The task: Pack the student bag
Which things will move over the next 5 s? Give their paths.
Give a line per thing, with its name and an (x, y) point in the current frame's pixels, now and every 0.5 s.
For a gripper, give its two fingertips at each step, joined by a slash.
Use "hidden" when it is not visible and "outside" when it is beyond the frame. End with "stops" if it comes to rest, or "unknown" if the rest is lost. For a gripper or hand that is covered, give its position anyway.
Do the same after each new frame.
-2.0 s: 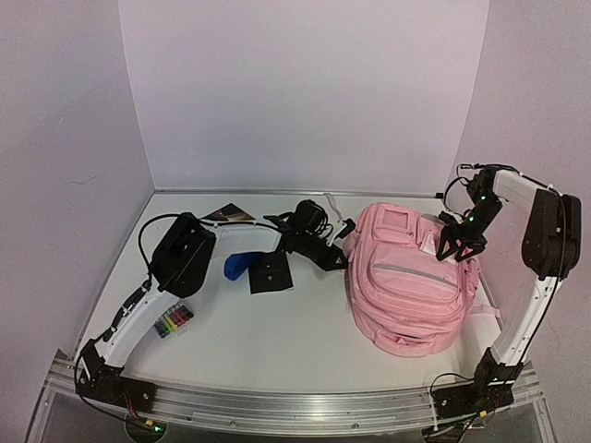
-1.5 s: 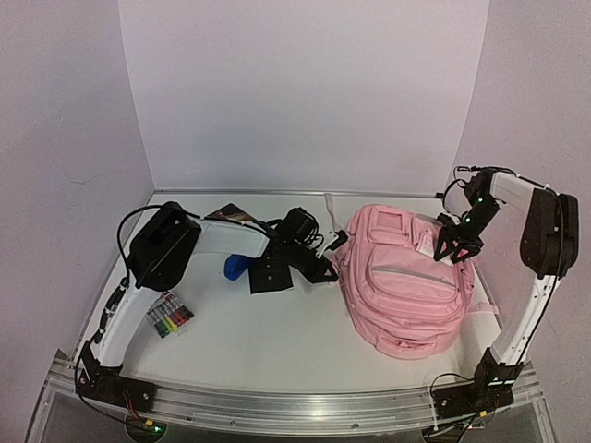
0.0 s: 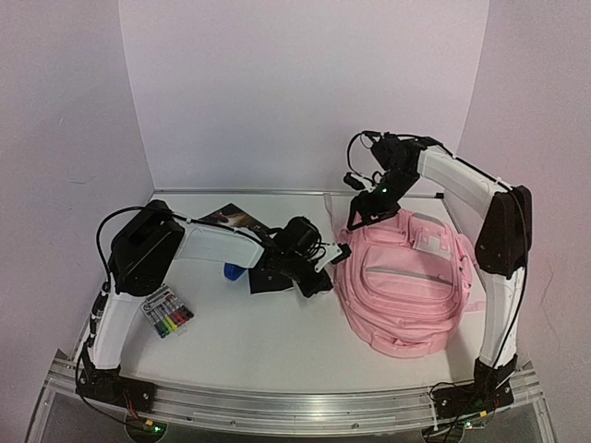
pink backpack: (404, 281) (401, 281) (399, 281) (384, 276) (371, 271) (375, 267) (378, 263) (377, 259) (375, 255) (378, 260) (380, 260)
robot's left gripper: (329, 286)/(329, 286) (326, 288)/(326, 288) (322, 293)/(323, 293) (299, 249)/(299, 250) (301, 256)/(302, 256) (295, 262)/(296, 262) (319, 299)/(320, 300) (298, 265)/(298, 265) (300, 261)/(300, 261) (315, 295)/(316, 296) (317, 294)/(317, 294)
robot's right gripper: (350, 228)/(366, 224) (340, 244)/(353, 238) (348, 214)/(365, 208) (393, 217)/(408, 201) (351, 256)/(366, 233) (333, 264)/(350, 247) (337, 248)/(356, 236) (355, 219)/(378, 211) (368, 262)/(379, 249) (341, 264)/(354, 258) (396, 195)/(419, 193)

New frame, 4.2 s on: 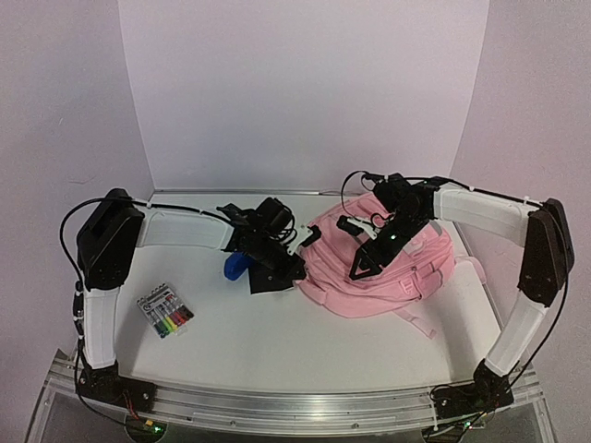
pink backpack: (375, 257) (381, 263) (379, 257) (375, 254) (376, 255) (385, 254) (387, 249) stops
robot's left gripper: (303, 276)/(304, 277) (318, 300)/(318, 301) (314, 286)/(315, 286) (308, 261)/(308, 261) (301, 283)/(302, 284) (326, 282)/(327, 283) (316, 252)/(317, 252) (317, 257)/(317, 257) (316, 258)/(317, 258) (312, 258)/(312, 258) (324, 271)/(325, 271)
robot's right gripper: (352, 276)/(362, 267) (350, 220)/(370, 217) (418, 211)/(439, 211) (431, 243)/(434, 243) (436, 247)/(436, 248) (440, 249)/(442, 250) (439, 237)/(455, 231) (369, 247)/(381, 232) (332, 264)/(344, 247) (335, 250)/(335, 250) (334, 249)/(335, 249)

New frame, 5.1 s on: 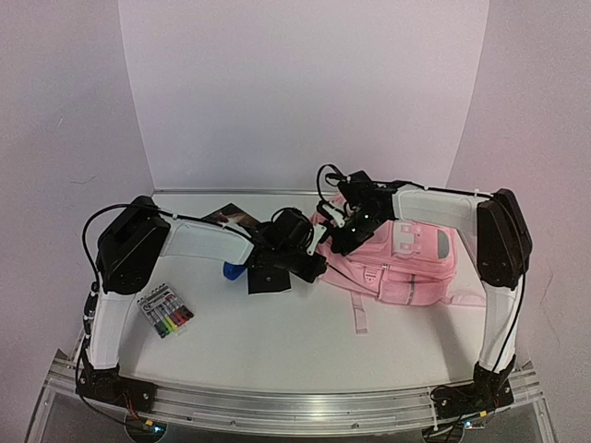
robot's left gripper: (324, 271)/(325, 271) (324, 271)/(325, 272) (328, 277)/(328, 278) (347, 290)/(347, 291) (356, 298)/(365, 313) (304, 262)/(336, 280) (259, 240)/(295, 242) (290, 244)/(321, 244) (303, 243)/(331, 247) (324, 270)/(338, 272) (334, 278)/(346, 281)
robot's right gripper: (334, 249)/(335, 249) (335, 247)/(335, 247) (333, 251)/(333, 251) (328, 247)/(328, 247) (325, 242)/(325, 242) (338, 255)/(338, 255) (365, 277)/(365, 276) (399, 257)/(409, 244) (439, 280)/(451, 274) (423, 247)/(435, 243) (433, 258)/(442, 251)

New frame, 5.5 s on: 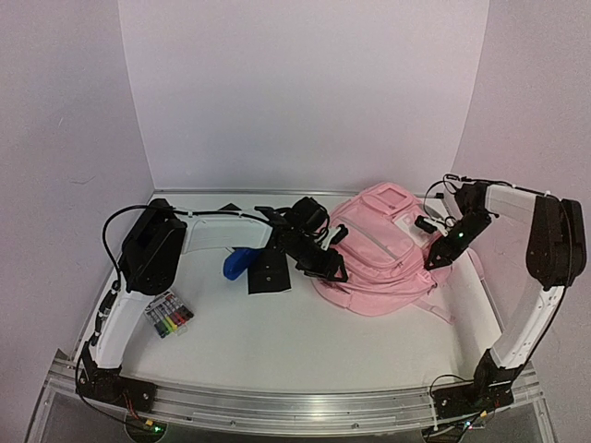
pink backpack: (382, 251) (382, 251) (384, 253) (381, 250) (379, 249) (373, 244) (373, 245) (373, 245) (373, 241) (373, 237) (373, 236)
robot's left gripper: (333, 278)/(346, 281) (334, 278)/(346, 280) (340, 279)/(344, 280) (310, 242)/(332, 240) (314, 236)/(328, 231) (317, 248)/(318, 248) (321, 250)/(322, 250) (308, 244)/(309, 244) (313, 227)/(315, 226) (284, 212)/(303, 206) (317, 271)/(336, 267)
robot's right gripper: (427, 267)/(433, 262) (433, 259)/(434, 259) (424, 275)/(425, 275) (427, 267)/(428, 266) (427, 266)/(428, 266) (415, 240)/(416, 240) (419, 271)/(420, 270) (396, 267)/(397, 267) (369, 269)/(372, 268) (403, 222)/(422, 218) (420, 216)/(442, 217)

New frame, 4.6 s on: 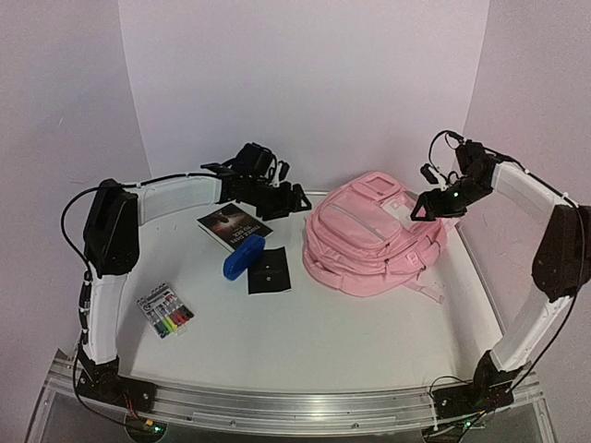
pink backpack: (373, 236) (372, 236) (369, 234) (369, 234) (369, 234) (369, 234) (368, 235) (360, 235) (360, 241) stops
robot's left gripper: (289, 216)/(310, 209) (315, 268)/(332, 263) (282, 229)/(299, 224) (339, 270)/(357, 273) (343, 275)/(358, 277) (352, 269)/(358, 270) (343, 271)/(344, 271) (324, 264)/(324, 264) (348, 264)/(349, 264) stops
robot's right gripper: (411, 218)/(432, 215) (417, 227)/(437, 228) (392, 261)/(409, 264) (397, 234)/(418, 236) (393, 231)/(414, 234) (389, 234)/(410, 236) (394, 244)/(418, 244) (402, 239)/(424, 240) (399, 235)/(409, 221) (371, 259)/(377, 243) (366, 258)/(369, 249)

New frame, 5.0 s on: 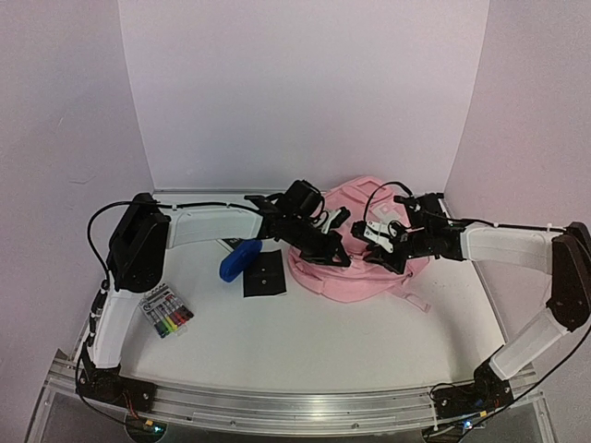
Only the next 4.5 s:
pink backpack: (360, 241) (360, 240) (368, 239) (366, 242) (367, 246) (372, 252) (373, 256) (368, 255) stops
robot's left gripper: (348, 264)/(349, 264) (343, 267)/(344, 267) (322, 253)/(322, 253) (340, 264)/(340, 264) (339, 265)/(340, 265) (320, 252)/(320, 252) (315, 231)/(316, 231) (266, 224)/(286, 220) (232, 234)/(262, 224) (197, 238)/(215, 221)
robot's right gripper: (366, 258)/(369, 249) (369, 260)/(369, 260) (404, 255)/(404, 255) (385, 267)/(390, 245) (370, 260)/(370, 260) (391, 266)/(391, 266) (397, 269)/(397, 268) (372, 274)/(372, 273) (346, 275)/(354, 260) (347, 239)/(366, 218)

